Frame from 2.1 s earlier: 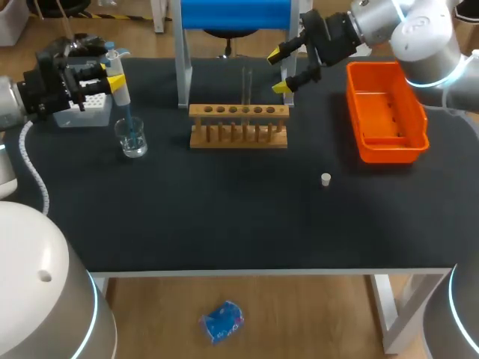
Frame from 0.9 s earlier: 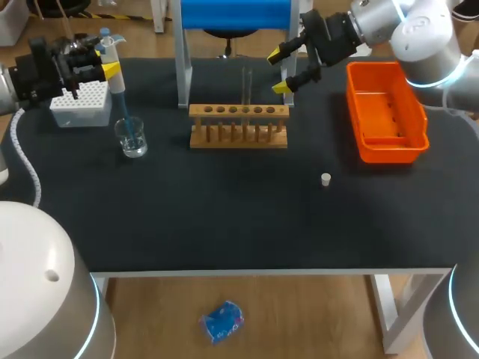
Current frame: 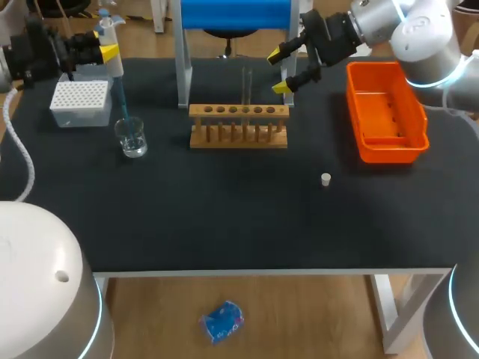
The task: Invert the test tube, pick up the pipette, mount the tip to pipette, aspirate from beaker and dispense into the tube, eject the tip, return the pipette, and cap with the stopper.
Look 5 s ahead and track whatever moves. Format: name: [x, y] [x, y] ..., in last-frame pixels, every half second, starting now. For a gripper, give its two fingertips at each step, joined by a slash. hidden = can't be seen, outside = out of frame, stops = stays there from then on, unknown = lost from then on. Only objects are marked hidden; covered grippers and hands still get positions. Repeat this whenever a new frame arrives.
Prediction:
white and blue pipette with tip: [114, 59] [108, 20] [150, 14] [193, 8] [236, 2] [249, 1] [251, 1] [251, 1] [251, 2] [249, 3] [249, 5]
robot's left gripper: [115, 39]/[118, 46] outside outside outside outside outside outside outside outside outside outside

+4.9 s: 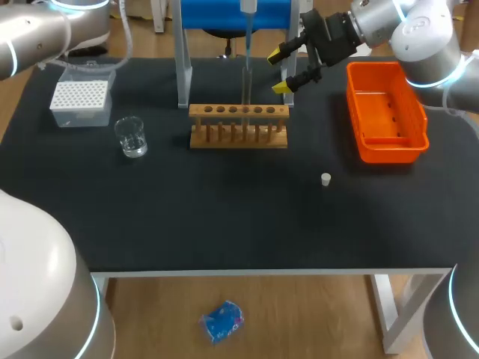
white and blue pipette with tip: [249, 4] [249, 7] [251, 7] [250, 5] [244, 4] [242, 7] [243, 8] [245, 9] [245, 12] [245, 14] [245, 16]

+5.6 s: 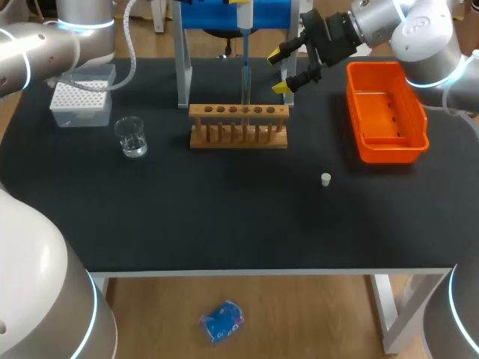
white and blue pipette with tip: [245, 18] [245, 19] [245, 22] [245, 24] stops
robot's left gripper: outside outside outside outside outside/[251, 2] stops

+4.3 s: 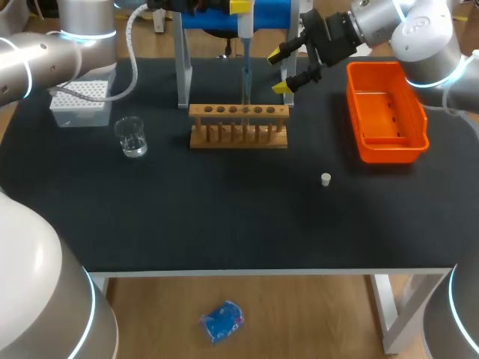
robot's right gripper: [271, 90]/[267, 64] [271, 90]/[267, 64] [271, 90]/[267, 64] [271, 90]/[267, 64] [280, 73]/[275, 46] [300, 29]/[295, 0] outside outside outside outside outside

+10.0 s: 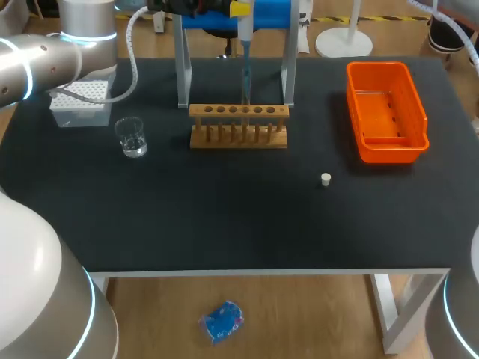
robot's right gripper: outside outside outside outside outside outside outside outside outside outside [322, 23]/outside

